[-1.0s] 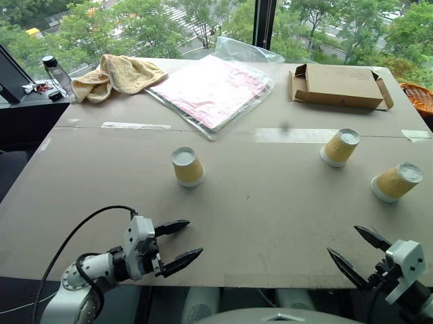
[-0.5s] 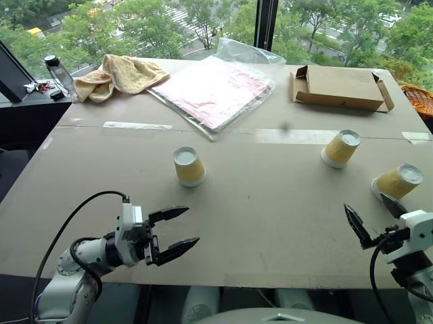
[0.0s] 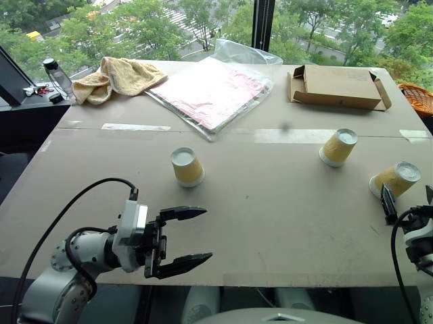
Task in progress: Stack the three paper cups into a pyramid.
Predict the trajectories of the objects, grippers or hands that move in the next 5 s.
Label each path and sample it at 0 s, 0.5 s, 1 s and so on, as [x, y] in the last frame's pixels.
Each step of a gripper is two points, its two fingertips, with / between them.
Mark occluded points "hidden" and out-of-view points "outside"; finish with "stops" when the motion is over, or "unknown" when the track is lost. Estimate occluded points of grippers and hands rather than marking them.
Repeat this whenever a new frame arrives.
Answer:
yellow paper cup: [395, 182] [395, 182] [357, 183] [291, 182] [267, 174] [266, 176] [266, 176] [266, 176] [266, 176] [267, 176] [270, 176]
yellow paper cup: [187, 167] [187, 167] [187, 167] [187, 167] [187, 167] [187, 167] [187, 167] [191, 168] [210, 171] [232, 175] [236, 181]
left gripper: [207, 211]/[212, 254] [219, 202]/[227, 248] [205, 205]/[211, 248] [187, 208]/[193, 245] [181, 209]/[189, 245] [159, 182]/[178, 202] [163, 159]/[181, 175] [176, 158]/[195, 171] [201, 162]/[218, 175] [225, 162]/[237, 181] [226, 164]/[234, 188]
right gripper: [383, 183]/[426, 185] [382, 167]/[419, 170] [351, 175]/[372, 168] [284, 179]/[302, 165] [259, 173]/[274, 158] [265, 182]/[286, 155] [285, 223]/[299, 180] [288, 232]/[305, 188] [292, 232]/[312, 190] [299, 223]/[324, 186] [310, 196]/[341, 167]

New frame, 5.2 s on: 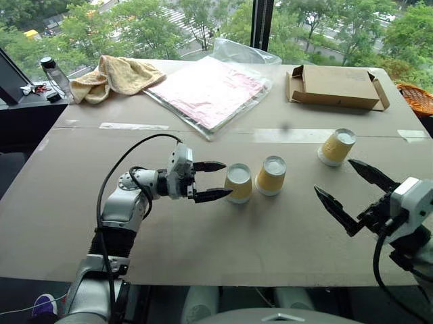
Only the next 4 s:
yellow paper cup: [338, 147] [330, 140] [320, 132] [310, 124] [283, 134] [272, 145] [260, 155] [264, 158] [259, 161]
left gripper: [226, 165]/[233, 190] [212, 166]/[217, 192] [201, 169]/[204, 196] [189, 171]/[192, 200] [179, 175]/[179, 204] [177, 179]/[178, 208] [176, 182]/[176, 212] [178, 185]/[180, 213] [172, 194]/[181, 217]
right gripper: [314, 186]/[348, 159] [318, 152]/[350, 133] [310, 135]/[338, 119] [303, 117]/[326, 104] [274, 130]/[297, 112] [262, 143]/[283, 123] [250, 155]/[269, 134] [259, 155]/[279, 127] [317, 205]/[338, 177]

